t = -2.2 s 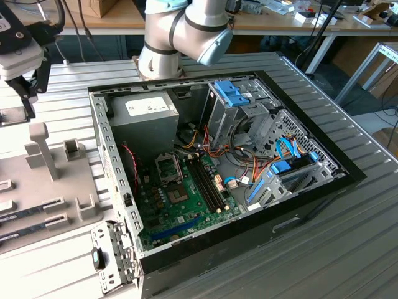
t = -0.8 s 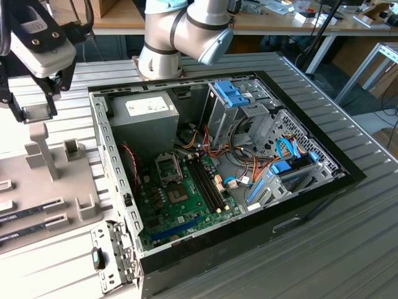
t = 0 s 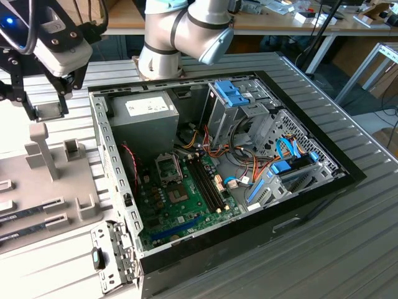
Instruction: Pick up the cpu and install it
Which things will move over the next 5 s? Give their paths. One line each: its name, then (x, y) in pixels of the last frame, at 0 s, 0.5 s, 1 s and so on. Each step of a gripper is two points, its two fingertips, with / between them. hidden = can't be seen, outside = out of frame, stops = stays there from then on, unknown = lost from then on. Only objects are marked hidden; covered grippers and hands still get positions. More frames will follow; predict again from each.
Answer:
square silver CPU chip: (49, 111) (56, 111) (62, 110) (67, 109) (71, 109) (76, 108) (82, 107) (93, 106) (103, 105) (111, 104) (117, 103)
gripper: (64, 111)/(36, 117) (71, 110)/(43, 115) (76, 110)/(49, 115) (80, 109)/(53, 114) (85, 109)/(58, 114) (88, 108)/(62, 113) (94, 107)/(69, 112) (99, 107)/(73, 112) (115, 105)/(91, 109) (124, 104)/(101, 108) (130, 103)/(107, 107)

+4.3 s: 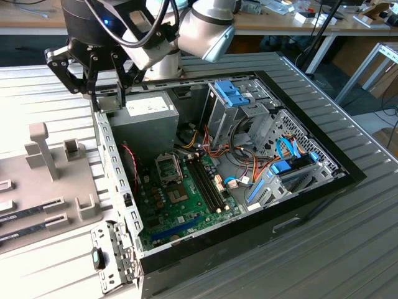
square silver CPU chip: (109, 104) (115, 103) (120, 103) (125, 102) (130, 101) (134, 101) (138, 101) (142, 100) (146, 100) (151, 99) (155, 98)
gripper: (122, 104)/(99, 108) (127, 103)/(104, 108) (133, 103)/(110, 107) (137, 102)/(114, 106) (142, 102)/(120, 106) (146, 101)/(124, 105) (149, 101)/(127, 105) (153, 100)/(131, 104) (157, 100)/(136, 103) (162, 99)/(141, 103) (166, 99)/(145, 102)

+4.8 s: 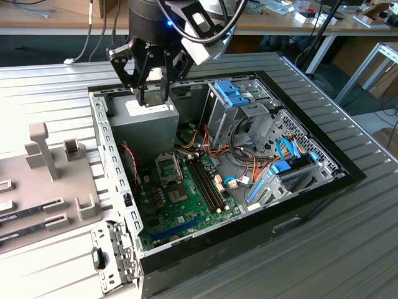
square silver CPU chip: (154, 98) (158, 98) (162, 98) (165, 97) (169, 97) (174, 96) (178, 96) (182, 96) (186, 95) (189, 95) (193, 94)
gripper: (164, 99)/(144, 103) (168, 98)/(148, 102) (173, 98)/(153, 101) (177, 97)/(157, 101) (180, 97)/(161, 100) (184, 96)/(165, 100) (187, 96)/(169, 99) (192, 95)/(173, 99) (195, 95)/(177, 98) (198, 95)/(180, 98) (202, 94)/(184, 98)

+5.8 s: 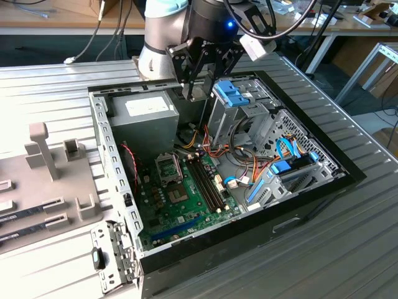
square silver CPU chip: (198, 93) (202, 93) (205, 93) (209, 92) (212, 92) (216, 92) (219, 91) (221, 91) (225, 90) (228, 90) (231, 90)
gripper: (207, 93)/(190, 97) (211, 93)/(193, 96) (214, 93)/(197, 96) (217, 92)/(201, 96) (221, 92)/(204, 95) (224, 92)/(208, 95) (227, 91)/(211, 94) (230, 91)/(214, 94) (232, 90)/(217, 94) (235, 90)/(219, 93) (238, 90)/(223, 93)

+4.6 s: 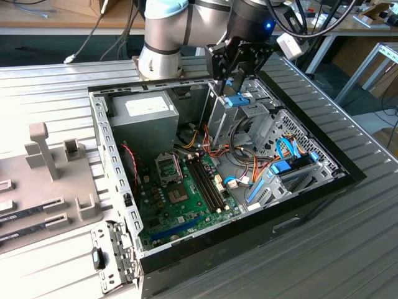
square silver CPU chip: (229, 90) (231, 90) (234, 89) (237, 89) (240, 89) (243, 89) (245, 92) (248, 96) (251, 101) stops
gripper: (236, 90)/(220, 93) (239, 90)/(223, 93) (241, 89)/(226, 92) (245, 89)/(230, 92) (247, 89)/(233, 92) (249, 89)/(234, 92) (252, 92)/(237, 95) (254, 96)/(240, 99) (258, 100)/(243, 103) stops

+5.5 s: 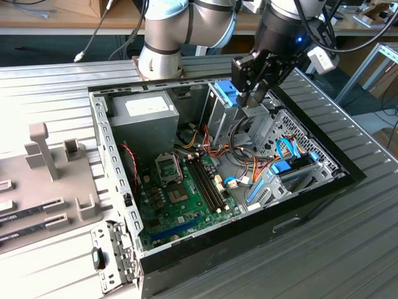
square silver CPU chip: (252, 102) (251, 102) (251, 103) (250, 103) (250, 103) (249, 103) (248, 103) (246, 104) (245, 104) (243, 105) (241, 106)
gripper: (258, 101)/(243, 104) (257, 101)/(242, 104) (257, 101)/(242, 105) (256, 101)/(241, 105) (256, 102)/(241, 105) (255, 102)/(240, 105) (255, 102)/(239, 106) (253, 103)/(238, 106) (251, 104)/(235, 107) (250, 104)/(234, 108) (247, 105)/(232, 108)

